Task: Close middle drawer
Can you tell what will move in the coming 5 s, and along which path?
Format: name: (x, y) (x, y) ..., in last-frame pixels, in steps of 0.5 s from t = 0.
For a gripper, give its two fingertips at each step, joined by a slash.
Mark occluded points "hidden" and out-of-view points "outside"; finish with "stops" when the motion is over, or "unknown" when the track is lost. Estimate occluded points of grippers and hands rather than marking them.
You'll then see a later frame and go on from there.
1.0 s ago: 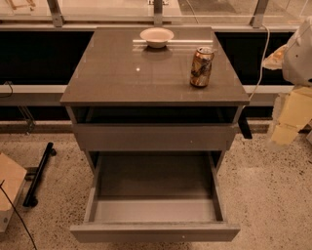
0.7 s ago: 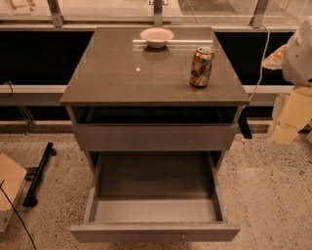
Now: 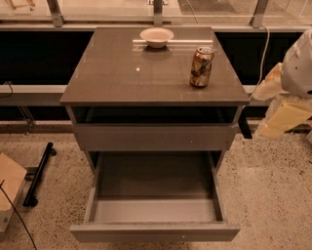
robot gripper: (253, 96)/(258, 135) (248, 116)/(252, 144) (243, 136)/(245, 154) (237, 161)/(239, 170) (235, 183)/(237, 190) (234, 198)/(236, 205) (230, 210)/(231, 217) (225, 223)/(226, 229) (224, 227)/(225, 232) (222, 230)/(223, 236) (220, 231)/(221, 237)

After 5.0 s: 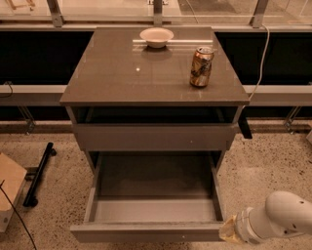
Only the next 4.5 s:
grey drawer: (155, 198) (155, 197) (155, 194) (155, 188) (155, 186) (155, 180) (155, 176) (155, 174) (155, 171) (155, 166)
robot gripper: (220, 231)/(221, 237) (217, 230)/(219, 235) (216, 229)/(217, 234) (214, 222)/(216, 228) (209, 218)/(211, 223) (196, 207)/(197, 213) (188, 198)/(188, 203) (184, 191)/(185, 195) (183, 188)/(184, 192) (184, 180)/(185, 184)

